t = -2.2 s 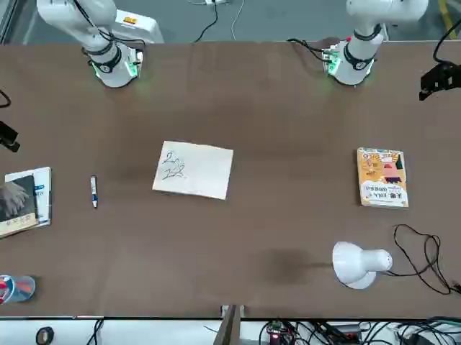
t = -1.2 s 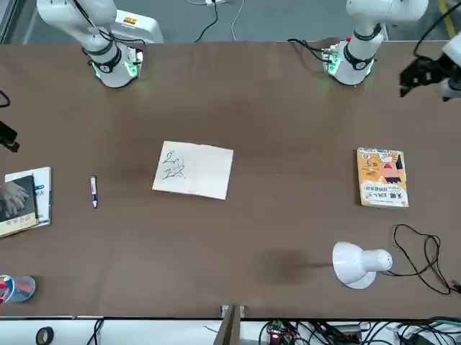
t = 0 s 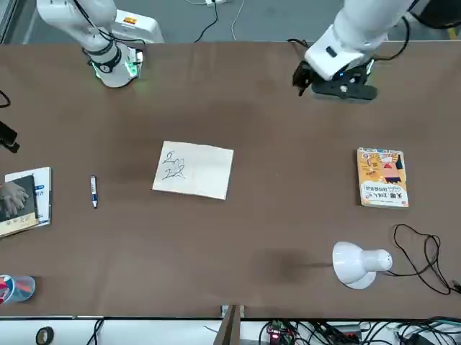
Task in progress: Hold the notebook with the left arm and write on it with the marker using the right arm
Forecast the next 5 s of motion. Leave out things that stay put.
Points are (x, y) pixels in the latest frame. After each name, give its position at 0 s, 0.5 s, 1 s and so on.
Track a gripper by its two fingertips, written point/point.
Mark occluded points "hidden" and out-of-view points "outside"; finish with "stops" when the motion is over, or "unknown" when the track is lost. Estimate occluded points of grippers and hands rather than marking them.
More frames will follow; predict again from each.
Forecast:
right gripper: (300, 96)/(339, 99) (276, 106)/(312, 110) (256, 115)/(289, 119) (237, 123)/(266, 127) (226, 134)/(253, 137) (225, 146)/(250, 148) (222, 150)/(246, 153) (218, 153)/(241, 156) (215, 155)/(237, 157) (211, 156)/(233, 159) (209, 159)/(230, 161)

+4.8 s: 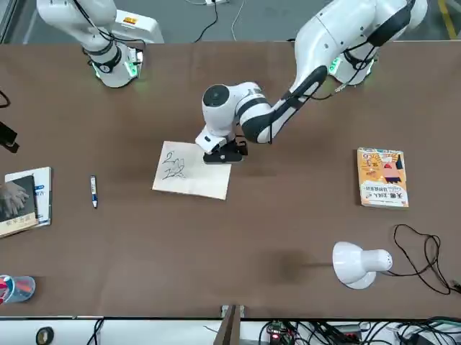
left gripper: (15, 152)/(18, 146) (15, 152)/(18, 146) (16, 152)/(19, 146) (17, 152)/(20, 147) (18, 153)/(21, 147) (19, 154)/(22, 148) (22, 154)/(24, 149) (24, 155)/(27, 149) (25, 157)/(28, 151) (26, 162)/(28, 156) (39, 178)/(40, 171)
right gripper: (209, 157)/(230, 160) (209, 161)/(230, 163) (210, 165)/(230, 167) (211, 167)/(232, 170) (213, 170)/(233, 172) (214, 173)/(234, 175) stops

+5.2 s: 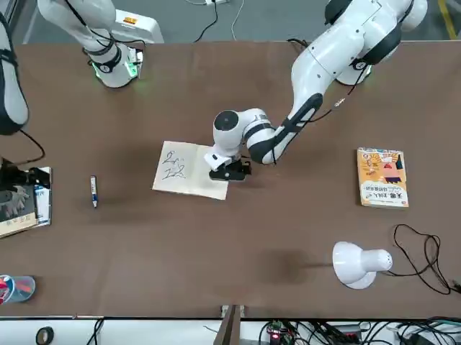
left gripper: (48, 188)/(49, 180) (64, 197)/(64, 189) (80, 197)/(80, 190) (86, 194)/(89, 187) (87, 191)/(93, 186) (89, 189)/(97, 185) (89, 188)/(100, 184) (89, 186)/(103, 183) (89, 186)/(103, 183) (89, 186)/(103, 183) (90, 186)/(100, 186)

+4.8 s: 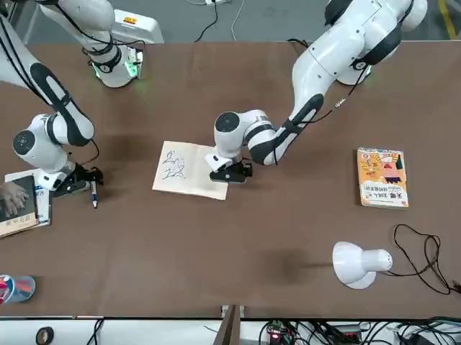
blue and white marker: (94, 192) (94, 192) (94, 191) (98, 191) (109, 188) (127, 181) (144, 170) (158, 163) (161, 162) (162, 159) (166, 154)
left gripper: (89, 186)/(102, 185) (91, 187)/(97, 187) (90, 188)/(96, 187) (96, 187)/(101, 185) (110, 183)/(113, 180) (129, 178)/(131, 175) (146, 168)/(148, 165) (160, 162)/(161, 158) (164, 160)/(165, 157) (165, 157)/(166, 154) (169, 153)/(169, 149)

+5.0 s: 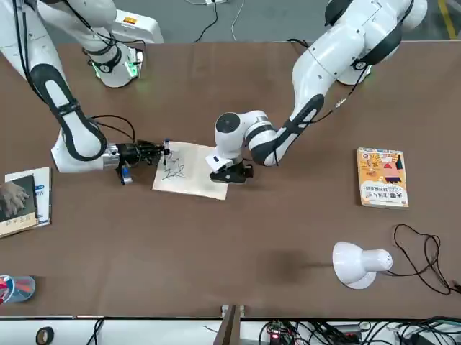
blue and white marker: (166, 154) (174, 154) (177, 156) (176, 158) (176, 159) (176, 160) (176, 160) (177, 159) stops
left gripper: (169, 153)/(169, 149) (177, 153)/(178, 149) (180, 155)/(181, 152) (179, 158)/(180, 155) (179, 158)/(180, 155) (179, 159)/(180, 156) (179, 159)/(180, 155) stops

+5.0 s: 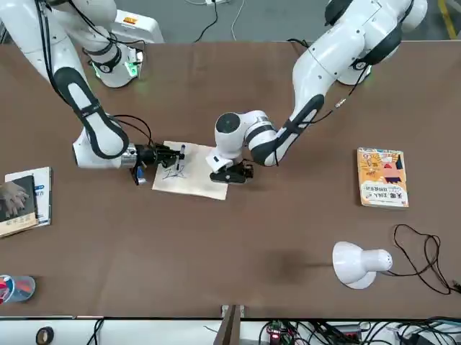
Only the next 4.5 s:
blue and white marker: (180, 158) (179, 159) (179, 160) (178, 161) (176, 163) (173, 165) (173, 165) (175, 164) (178, 163) (181, 163)
left gripper: (183, 158)/(184, 155) (182, 159)/(184, 156) (182, 160)/(183, 157) (181, 160)/(182, 158) (179, 162)/(180, 159) (176, 164)/(178, 160) (176, 164)/(177, 161) (178, 163)/(179, 160) (181, 162)/(182, 159) (184, 162)/(185, 158)

